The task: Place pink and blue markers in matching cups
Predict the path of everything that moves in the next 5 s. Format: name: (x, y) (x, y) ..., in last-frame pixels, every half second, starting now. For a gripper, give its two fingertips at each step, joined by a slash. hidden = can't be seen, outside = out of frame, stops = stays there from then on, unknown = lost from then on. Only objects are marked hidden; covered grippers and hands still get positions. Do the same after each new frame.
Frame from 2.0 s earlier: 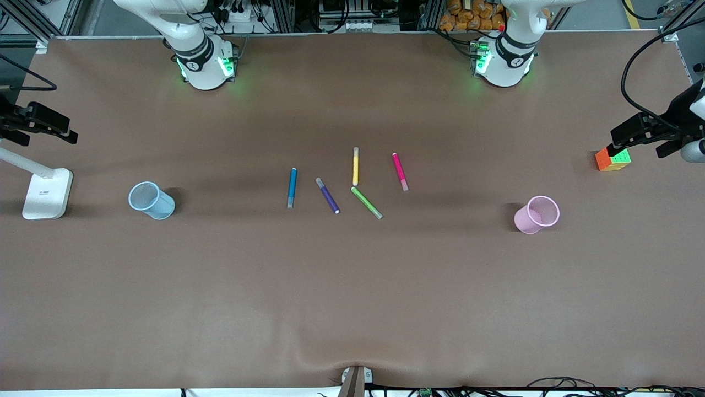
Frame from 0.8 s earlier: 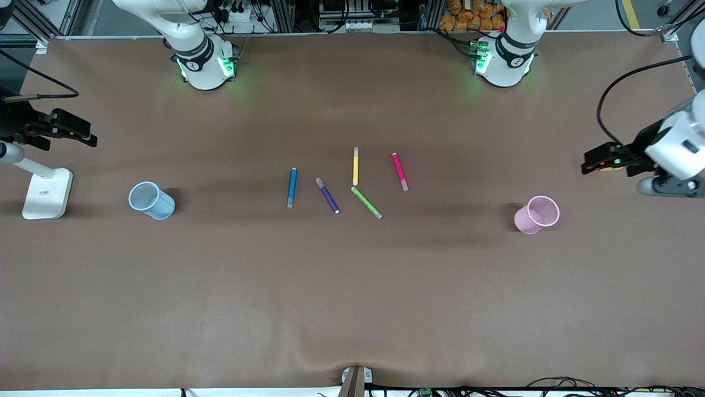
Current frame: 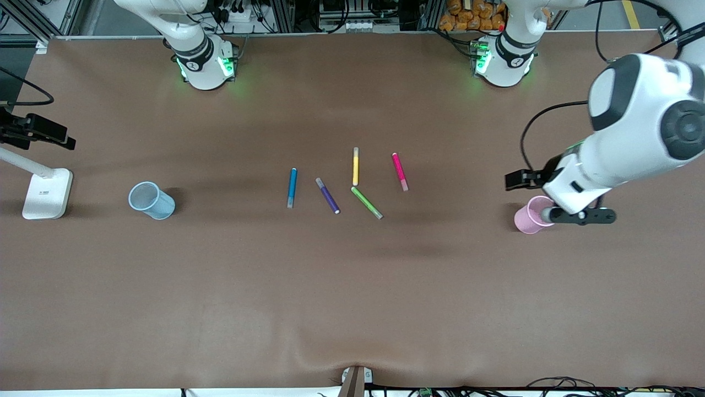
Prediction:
robot's left gripper: (509, 189)/(546, 189) (468, 199)/(502, 195) (433, 205)/(465, 199) (413, 215)/(442, 207) (385, 205)/(412, 192) (397, 200)/(422, 186) (395, 193)/(415, 182) (400, 191)/(413, 183) (397, 190)/(410, 183) (399, 189)/(408, 184) (401, 191)/(406, 188)
robot's right gripper: (30, 145)/(73, 145) (30, 146)/(72, 146) (34, 149)/(76, 149) (33, 149)/(75, 149) (38, 155)/(79, 155) (79, 190)/(116, 190) (151, 223)/(185, 228) (232, 217)/(264, 219) (262, 208)/(291, 206) (274, 202)/(302, 198) (280, 201)/(307, 196)

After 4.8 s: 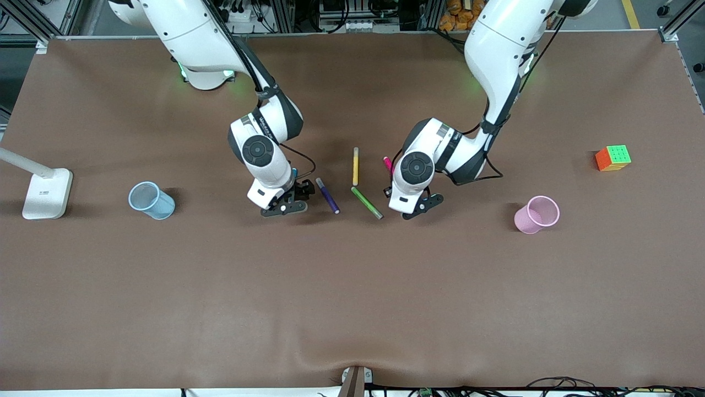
blue marker: (292, 187) (292, 187) hidden (257, 215) (208, 237) (169, 219) (145, 203) (146, 198) stops
pink marker: (394, 174) (399, 180) (447, 191) (513, 203) (545, 212) (549, 216) hidden hidden hidden hidden (538, 216)
robot's left gripper: (401, 189)/(405, 187) (408, 194)/(412, 192) (455, 210)/(460, 208) (520, 225)/(526, 224) (554, 232)/(561, 231) (563, 241)/(570, 240) (550, 233)/(556, 233) (550, 231)/(558, 231) (543, 235)/(576, 234) (536, 234)/(573, 233) (541, 219)/(579, 214)
robot's right gripper: (279, 202)/(306, 197) (281, 202)/(305, 197) (291, 201)/(296, 200) (272, 218)/(277, 216) (212, 251)/(217, 247) (179, 234)/(182, 229) (151, 207)/(153, 200) (148, 190)/(148, 183) (157, 194)/(157, 189) (144, 212)/(144, 184) (104, 220)/(110, 187)

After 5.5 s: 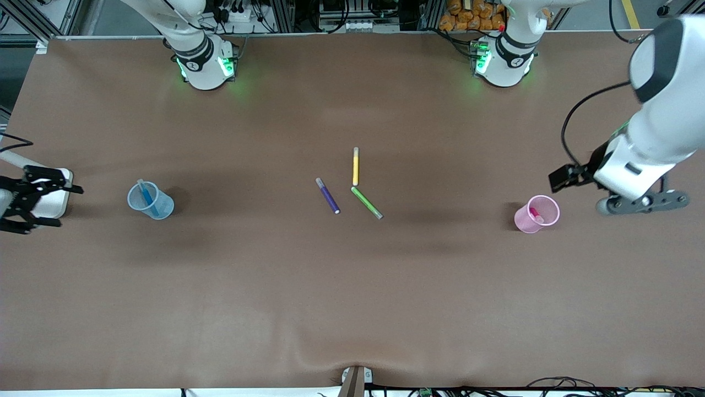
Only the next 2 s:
robot's left gripper: (557, 190)/(599, 185) (593, 139)/(637, 138) (608, 121)/(655, 124) (605, 122)/(652, 125) (604, 123)/(650, 127)
robot's right gripper: (59, 222)/(80, 192) (9, 195)/(47, 173) outside/(36, 145) (19, 141)/(63, 141) (25, 140)/(68, 143)

